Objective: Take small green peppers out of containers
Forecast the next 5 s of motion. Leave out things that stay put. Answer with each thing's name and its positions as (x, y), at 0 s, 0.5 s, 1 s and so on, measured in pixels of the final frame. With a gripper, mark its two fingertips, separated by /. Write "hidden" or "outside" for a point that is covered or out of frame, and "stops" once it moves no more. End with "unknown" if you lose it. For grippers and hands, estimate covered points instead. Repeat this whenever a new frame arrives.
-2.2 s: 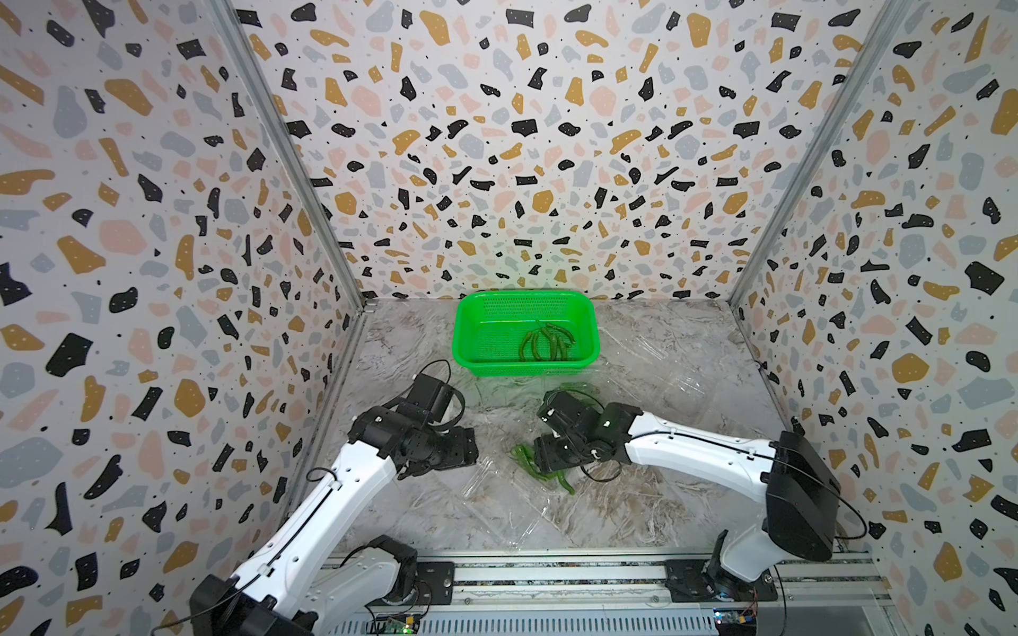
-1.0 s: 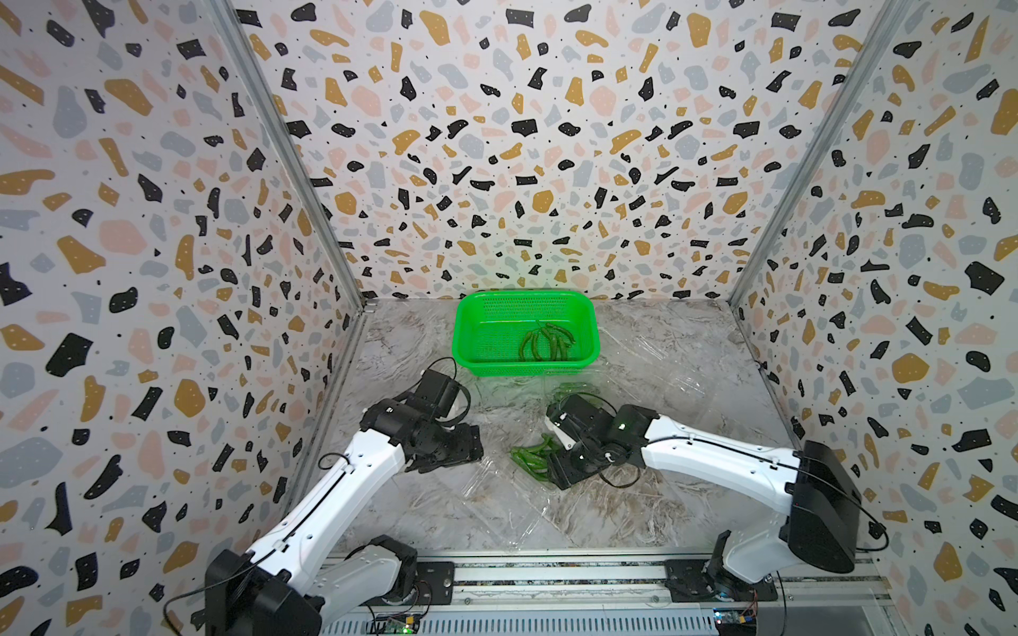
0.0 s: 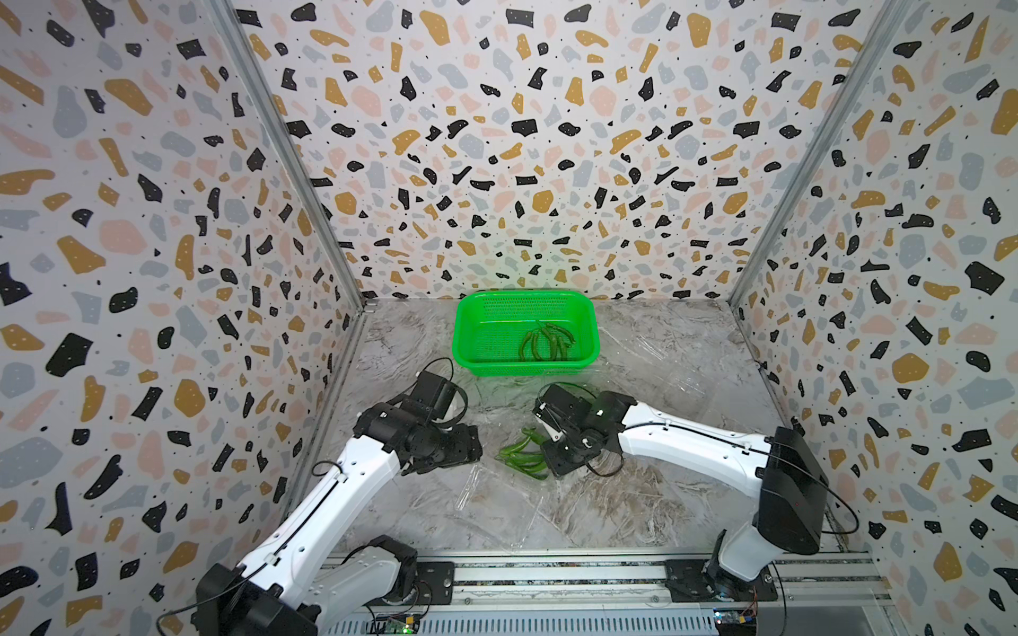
clear plastic clamshell container: (514, 480) (514, 480) (514, 480) (514, 480) (514, 480) (516, 481) (524, 479) (540, 470) (556, 462) stops
small green pepper: (539, 448) (549, 375) (547, 321) (542, 331) stops
small green pepper: (544, 445) (543, 444) (542, 444) (542, 444) (542, 444) hidden hidden hidden (566, 480) stops
small green pepper: (515, 447) (514, 447) (514, 447) (514, 447) (514, 447) (517, 449) (524, 454) (537, 462) (550, 470) stops
small green pepper: (531, 460) (536, 461) (538, 461) (538, 461) (538, 461) hidden hidden hidden (562, 467) stops
right gripper: (546, 461)/(553, 474) (554, 392)/(559, 401) (550, 334)/(552, 342) (548, 312)/(547, 328) (531, 399)/(540, 419) (520, 451)/(533, 469) (521, 467)/(534, 484) (537, 464)/(548, 481) (554, 462)/(563, 478) stops

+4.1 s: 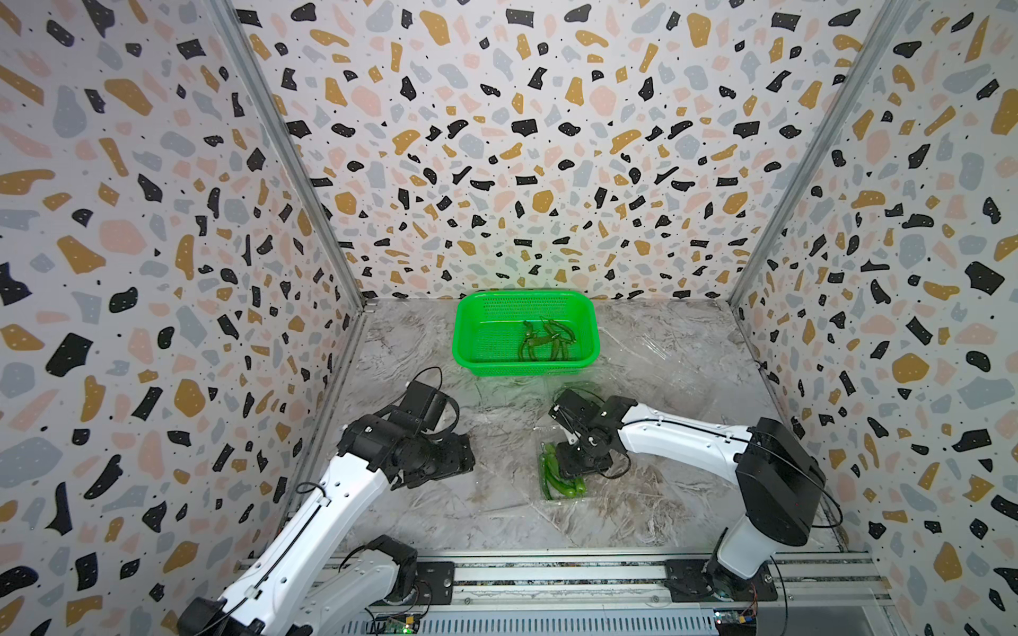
small green pepper: (566, 480) (567, 480) (568, 479) (569, 479) (568, 479) (567, 479) (564, 437) (551, 350) (548, 330) stops
left gripper: (474, 464)/(469, 442) (475, 464)/(470, 442) (476, 464)/(471, 442) (477, 464)/(472, 442) (477, 464)/(472, 442) (477, 464)/(472, 442) (480, 456)/(475, 433) (487, 434)/(481, 411) (491, 424)/(485, 402) (488, 433)/(483, 410) (487, 441)/(482, 418)
right gripper: (558, 461)/(566, 477) (559, 459)/(567, 475) (559, 457)/(567, 473) (560, 455)/(568, 471) (558, 458)/(566, 474) (557, 462)/(565, 476) (561, 423)/(566, 433) (560, 338)/(562, 348) (546, 324)/(548, 336) (560, 287)/(568, 304) (567, 418)/(574, 437)

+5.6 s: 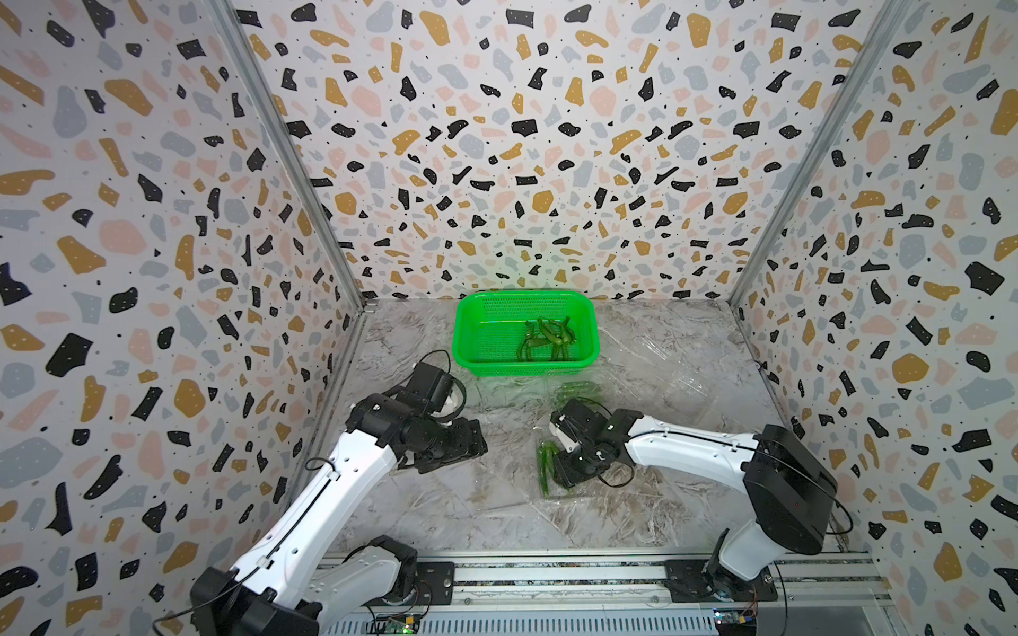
small green pepper: (542, 471) (543, 471) (544, 471) (544, 471) (544, 472) (553, 461) (556, 433) (548, 334) (533, 329) stops
right gripper: (553, 471)/(565, 488) (552, 468)/(562, 484) (549, 457)/(560, 474) (552, 449)/(561, 467) (538, 462)/(547, 481) (542, 452)/(550, 463) (549, 423)/(556, 433) (557, 335)/(560, 345) (536, 319)/(538, 335) (565, 289)/(574, 307) (566, 447)/(571, 467)

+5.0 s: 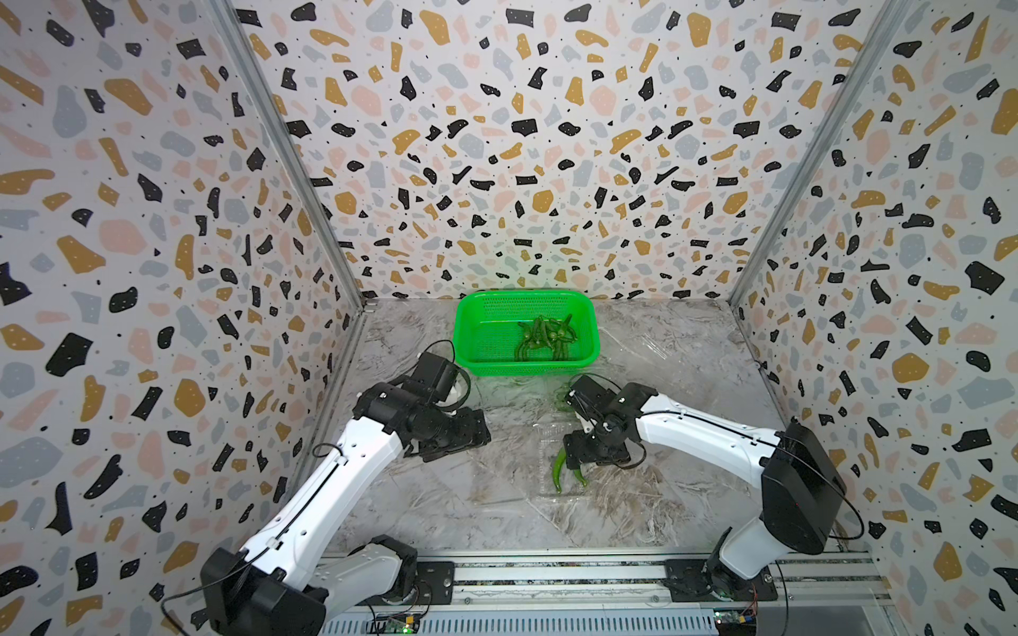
clear plastic clamshell container: (560, 460) (560, 460) (564, 459) (569, 458) (569, 458) (566, 458) (566, 458) (566, 458) (562, 459) (487, 467) (414, 485)
small green pepper: (558, 469) (558, 469) (559, 469) (561, 469) (564, 448) (554, 373) (558, 336) stops
small green pepper: (576, 463) (576, 463) (578, 465) (582, 468) (569, 447) (558, 371) (565, 332) stops
right gripper: (566, 447)/(571, 467) (554, 433)/(558, 455) (548, 439)/(561, 453) (555, 464)/(578, 466) (555, 440)/(564, 447) (548, 364)/(553, 376) (560, 325)/(562, 338) (579, 333)/(581, 353) (571, 478)/(585, 490) (495, 462)/(503, 475) (517, 431)/(529, 445)

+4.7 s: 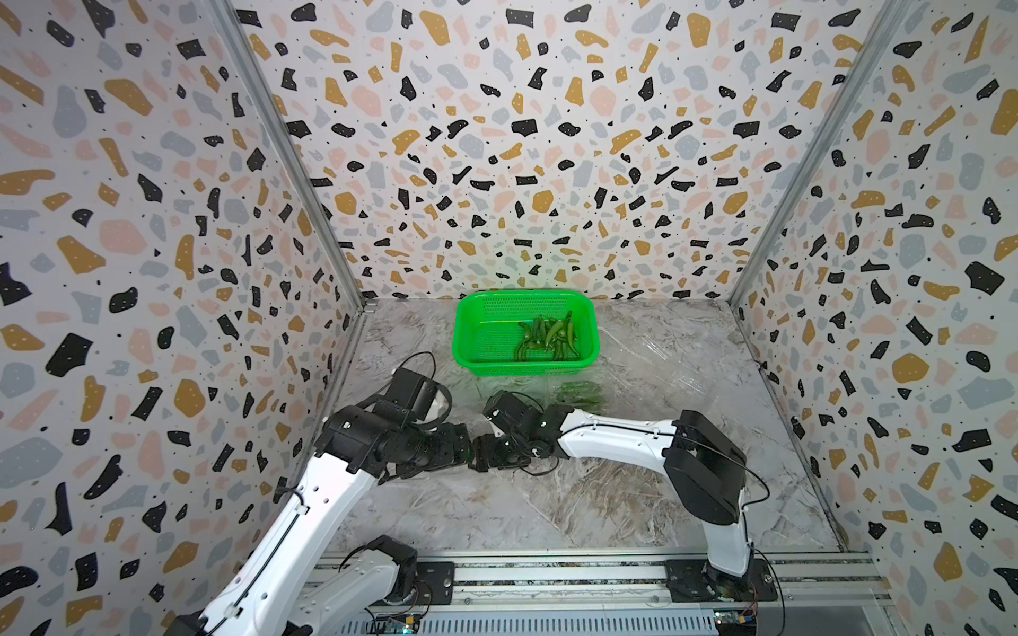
clear plastic clamshell container: (455, 469) (393, 494) (331, 518) (331, 518) (331, 518) hidden hidden hidden hidden hidden hidden
clear clamshell pack of green peppers: (577, 397) (577, 397) (577, 397) (579, 401) (592, 417) (590, 422) (589, 428) (589, 466) (571, 481) (550, 488) (549, 484)
left gripper: (472, 456)/(466, 431) (509, 419)/(505, 396) (546, 382)/(544, 361) (576, 391)/(576, 372) (595, 423)/(595, 404) (570, 465)/(571, 439) (544, 507)/(547, 475) (563, 496)/(569, 463) (560, 469)/(570, 436) (550, 476)/(562, 449) (544, 480)/(557, 455)
right gripper: (471, 456)/(477, 471) (540, 419)/(555, 432) (609, 382)/(633, 393) (596, 386)/(619, 394) (592, 393)/(609, 399) (586, 398)/(606, 404) (580, 403)/(602, 409) (592, 439)/(618, 447) (586, 454)/(605, 459) (565, 455)/(576, 458) (571, 442)/(580, 449)

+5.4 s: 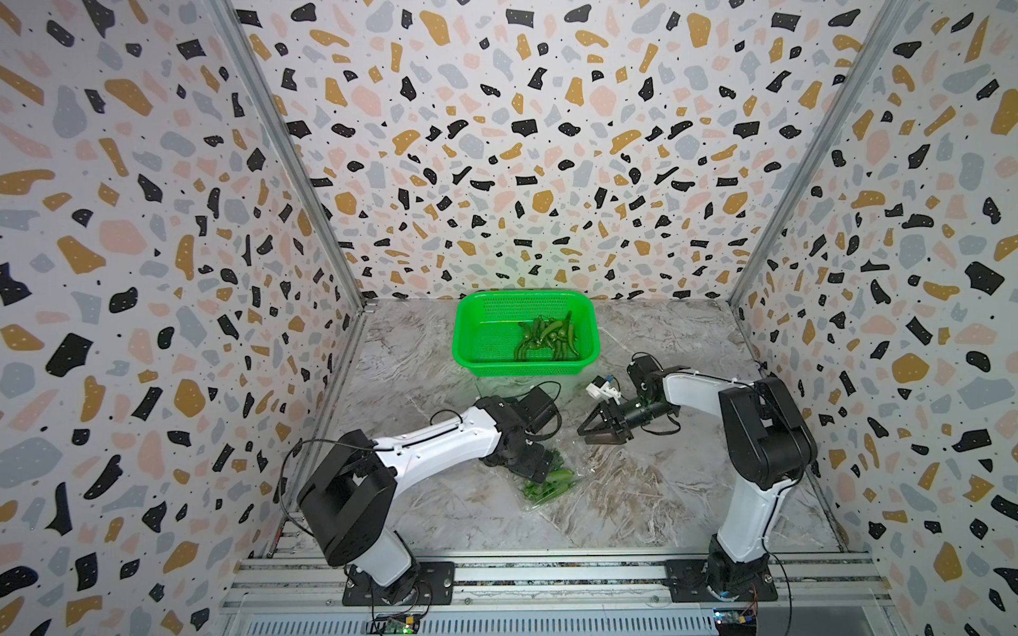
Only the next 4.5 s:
clear clamshell pack of green peppers: (549, 480) (547, 480) (545, 479) (539, 482) (532, 488) (535, 492) stops
left gripper: (541, 482)/(553, 460) (549, 473)/(561, 448) (558, 465)/(569, 437) (559, 464)/(569, 435) (556, 468)/(563, 439) (553, 469)/(560, 440) (551, 473)/(558, 445) (551, 477)/(556, 449) stops
right gripper: (577, 431)/(585, 440) (583, 449)/(592, 458) (588, 468)/(599, 476) (584, 473)/(596, 480) (574, 469)/(588, 475) (582, 471)/(598, 479) (575, 481)/(592, 488) (563, 488)/(582, 494) stops

